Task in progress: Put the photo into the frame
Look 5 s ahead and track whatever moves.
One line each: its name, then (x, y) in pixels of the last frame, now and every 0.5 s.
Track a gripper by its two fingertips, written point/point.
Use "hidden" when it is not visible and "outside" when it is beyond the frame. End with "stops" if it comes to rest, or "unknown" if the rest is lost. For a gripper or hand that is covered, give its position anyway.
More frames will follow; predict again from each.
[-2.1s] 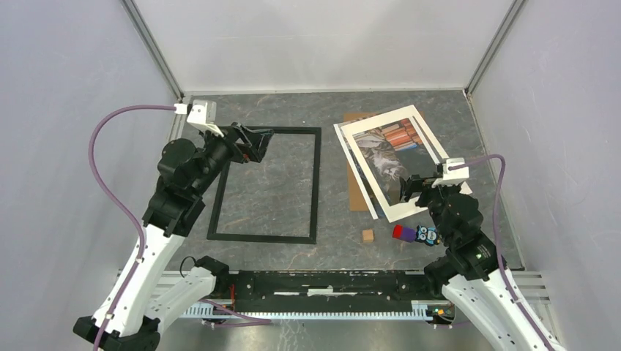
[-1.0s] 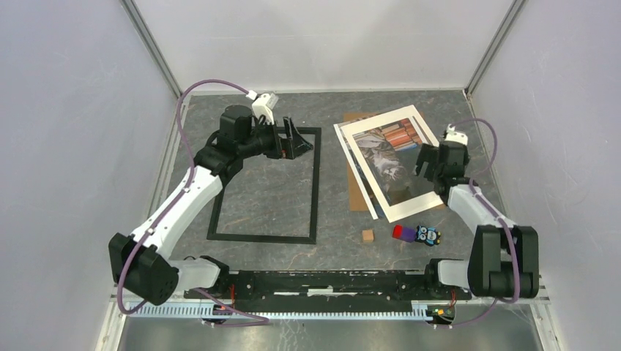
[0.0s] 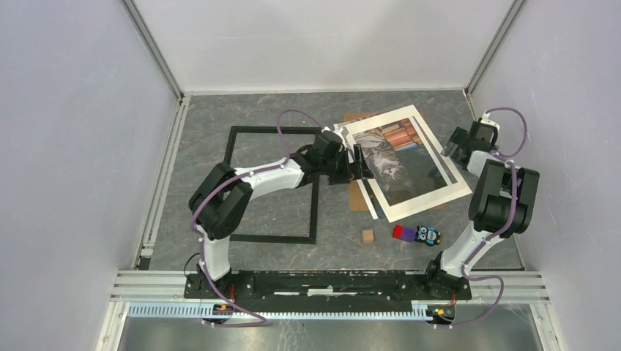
robot's left gripper: (350, 179)/(371, 175) (355, 180)/(376, 174) (348, 171)/(368, 163) (344, 162)/(361, 153) (346, 157)/(362, 147) (346, 156)/(362, 145) (342, 162)/(359, 151) (346, 163)/(360, 151) (348, 162)/(358, 149) (353, 155)/(359, 147) (357, 153)/(362, 147)
robot's right gripper: (450, 153)/(474, 164) (441, 159)/(463, 170) (435, 165)/(457, 176) (432, 165)/(452, 177) (429, 165)/(448, 176) (423, 167)/(441, 177) stops

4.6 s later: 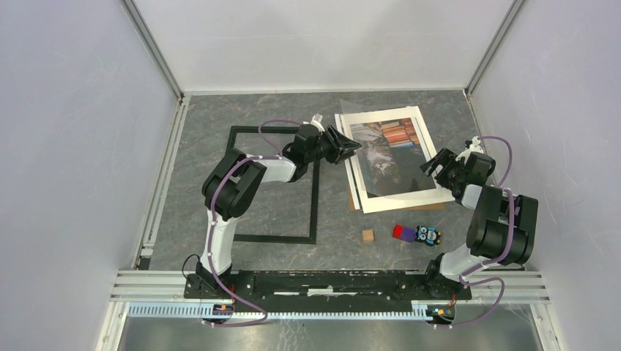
clear glazing sheet: (394, 153) (393, 152) (365, 158) (328, 166) (302, 173) stops
robot's left gripper: (356, 152)/(361, 145) (357, 153)/(361, 149) (347, 155)/(347, 155) (292, 154)/(292, 154) (267, 175)/(267, 175) (244, 184)/(267, 178) (258, 199)/(278, 188) (261, 204)/(279, 190) (263, 201)/(281, 186) (263, 200)/(281, 186) (261, 191)/(280, 179)
robot's right gripper: (421, 166)/(438, 175) (421, 166)/(437, 175) (421, 169)/(440, 178) (411, 169)/(430, 175) (366, 173)/(383, 173) (342, 197)/(357, 195) (344, 213)/(357, 214) (339, 213)/(351, 216) (336, 208)/(342, 214) (328, 194)/(333, 197) (333, 198)/(333, 198)

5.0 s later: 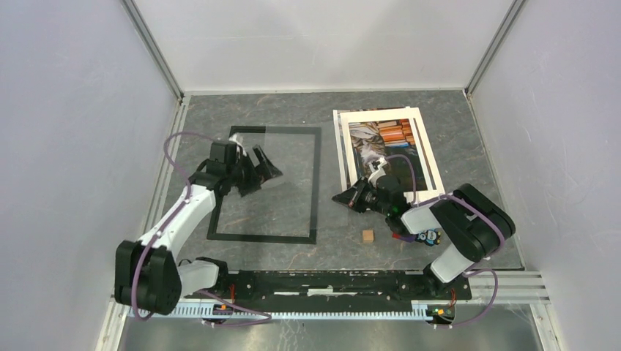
clear glazing sheet: (305, 175) (292, 164) (253, 155) (230, 147) (219, 140) (231, 152) (250, 169) (259, 175) (262, 178) stops
robot's left gripper: (261, 186)/(281, 173) (260, 126)/(282, 125) (214, 108)/(236, 110) (213, 109)/(236, 110) (205, 103)/(229, 102) (212, 105)/(236, 104) (241, 116)/(266, 113) (252, 125)/(277, 122) stops
robot's right gripper: (333, 198)/(333, 198) (317, 179)/(317, 179) (265, 152)/(265, 152) (245, 149)/(245, 149) (226, 123)/(226, 123) (242, 148)/(242, 148) (275, 181)/(275, 181) (283, 187)/(283, 187) (289, 192)/(289, 192) (291, 195)/(291, 195) (297, 199)/(297, 199)

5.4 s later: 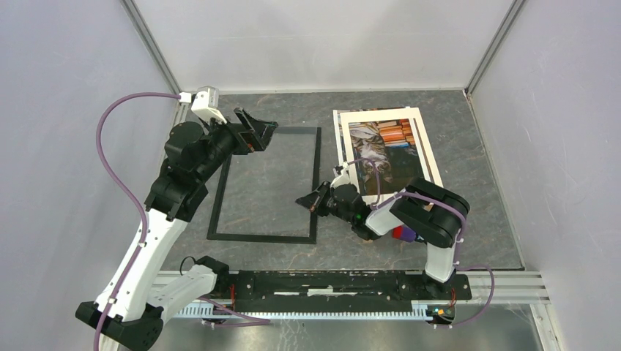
clear glazing sheet: (266, 181) (265, 181) (265, 181) (262, 166) (252, 151) (237, 139) (227, 137) (223, 142) (249, 166) (255, 171) (257, 174)
robot's left gripper: (250, 124)/(275, 122) (250, 124)/(275, 122) (251, 125)/(276, 122) (247, 124)/(271, 123) (236, 125)/(261, 123) (224, 125)/(251, 122) (202, 125)/(231, 120) (202, 125)/(231, 120) (205, 124)/(234, 120) (213, 123)/(241, 119) (214, 123)/(243, 119)
robot's right gripper: (297, 200)/(297, 200) (292, 200)/(296, 202) (294, 198)/(294, 198) (284, 175)/(284, 175) (247, 138)/(247, 138) (233, 137)/(233, 137) (220, 111)/(220, 111) (232, 141)/(232, 141) (264, 176)/(264, 176) (277, 188)/(277, 188) (278, 188)/(278, 188)

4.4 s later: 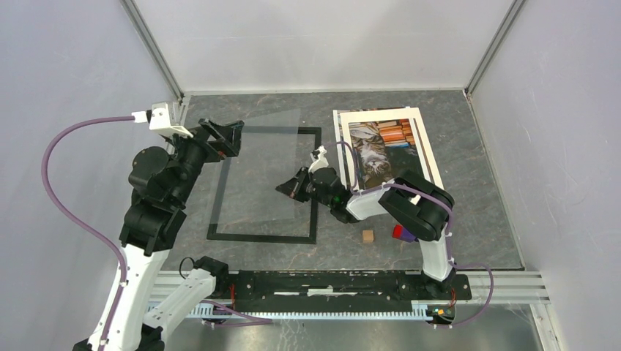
clear glazing sheet: (255, 171) (257, 173) (259, 175) (261, 177) (262, 179) stops
robot's right gripper: (277, 187)/(277, 187) (278, 188)/(278, 188) (280, 191)/(280, 191) (284, 197)/(284, 197) (287, 196)/(287, 196) stops

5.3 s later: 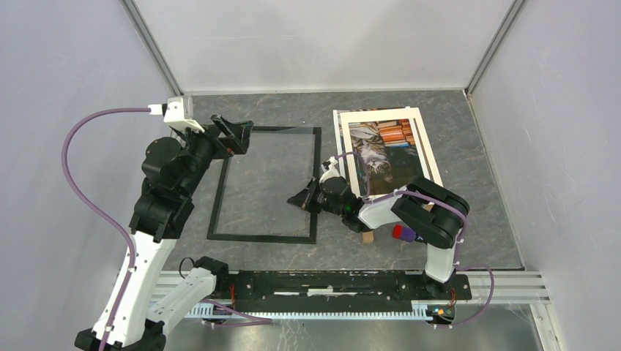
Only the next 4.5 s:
robot's left gripper: (222, 123)/(249, 120) (222, 123)/(250, 121) (222, 123)/(249, 120) (228, 122)/(253, 118) (249, 126)/(272, 121) (300, 153)/(319, 148) (340, 188)/(360, 182) (349, 194)/(369, 187) (351, 197)/(371, 190) (353, 209)/(371, 201)
robot's right gripper: (288, 200)/(288, 200) (284, 200)/(290, 202) (290, 197)/(307, 198) (312, 196)/(332, 189) (326, 185)/(347, 177) (371, 162)/(397, 163) (404, 162)/(428, 166) (413, 171)/(430, 177) (419, 173)/(435, 181) (419, 173)/(434, 180)

